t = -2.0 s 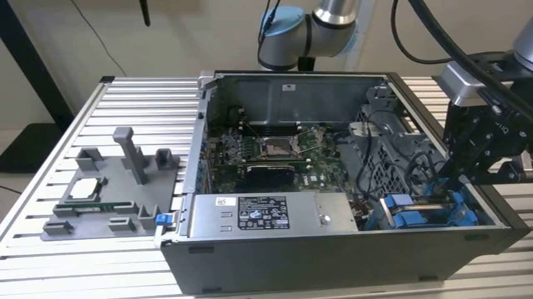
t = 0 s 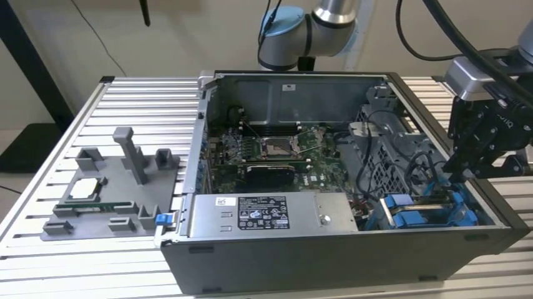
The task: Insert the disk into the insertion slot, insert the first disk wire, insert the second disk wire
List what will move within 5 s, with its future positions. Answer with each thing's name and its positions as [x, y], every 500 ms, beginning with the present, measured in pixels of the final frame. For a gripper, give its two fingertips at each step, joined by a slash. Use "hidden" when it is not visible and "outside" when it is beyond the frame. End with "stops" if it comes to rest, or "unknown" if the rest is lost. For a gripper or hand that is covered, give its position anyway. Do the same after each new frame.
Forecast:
gripper: [444, 146]/[478, 195] [449, 145]/[483, 194] [451, 145]/[486, 194] [452, 147]/[487, 196] [450, 145]/[483, 194] [449, 141]/[479, 191] [457, 169]/[457, 169] [457, 169]/[457, 169] [457, 169]/[457, 169] [459, 166]/[459, 166] [462, 161]/[462, 161]

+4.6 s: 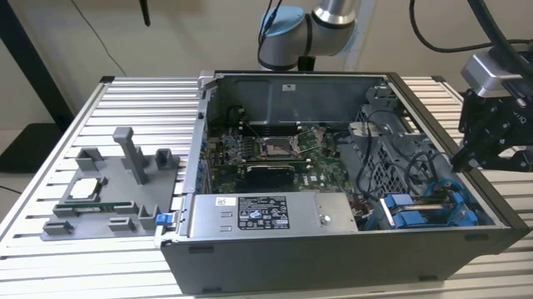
black disk cable: [423, 158] [424, 156] [424, 154] [424, 152] [424, 151] [424, 149] [424, 147] [423, 146] [423, 146] [421, 147] [417, 149]
gripper: [460, 165]/[460, 165] [463, 160]/[463, 160] [464, 155]/[464, 155] [465, 151]/[465, 151] [466, 146]/[466, 146] [466, 141]/[466, 141] [465, 137]/[465, 137] [465, 135]/[465, 135] stops

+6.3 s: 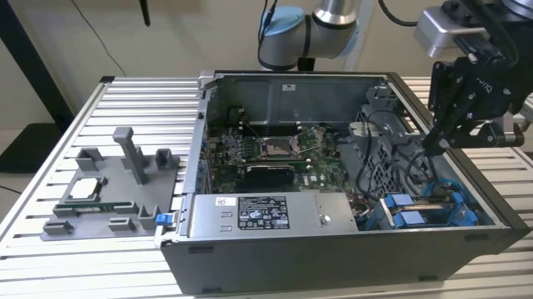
black disk cable: [406, 154] [401, 157] [398, 159] [395, 162] [393, 164] [391, 165] stops
gripper: [432, 148]/[432, 148] [421, 153]/[421, 153] [412, 158]/[412, 158] [406, 161]/[406, 161] [402, 165]/[402, 165] [398, 168]/[398, 168] [395, 170]/[395, 170] stops

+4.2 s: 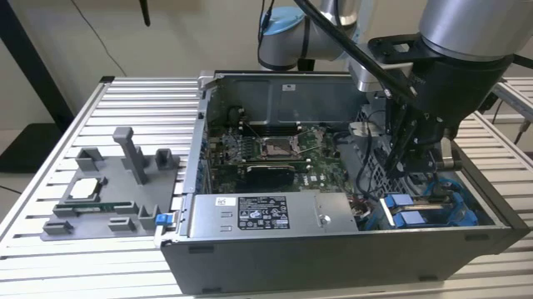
black disk cable: [389, 168] [390, 168] [390, 169] [391, 169] [397, 169] [403, 169] stops
gripper: [394, 171]/[394, 171] [394, 172]/[394, 172] [393, 174]/[393, 174] [396, 176]/[396, 176] [407, 176]/[407, 176] [421, 176]/[421, 176] [424, 176]/[424, 176] [424, 176]/[424, 176] [423, 178]/[423, 178] stops

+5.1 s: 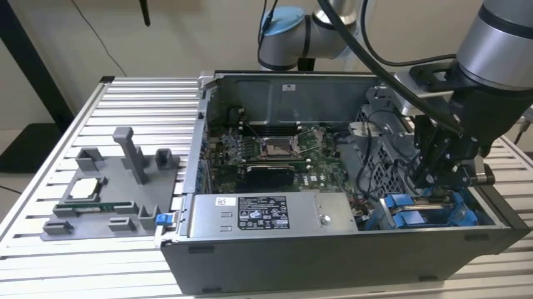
gripper: [422, 181]/[422, 181] [422, 182]/[422, 182] [423, 182]/[423, 182] [425, 183]/[425, 183] [428, 185]/[428, 185] [428, 187]/[428, 187] [428, 189]/[428, 189] [429, 189]/[429, 189] [429, 190]/[429, 190] [427, 192]/[427, 192] [418, 163]/[447, 213]

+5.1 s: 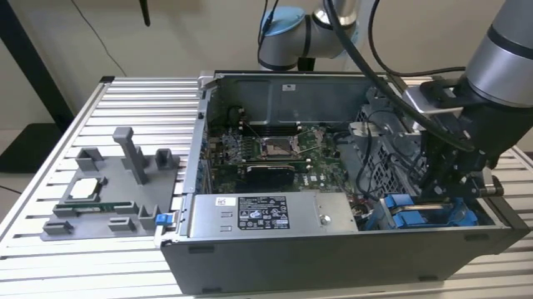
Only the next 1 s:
gripper: [419, 161]/[448, 212] [423, 156]/[453, 207] [425, 152]/[456, 203]

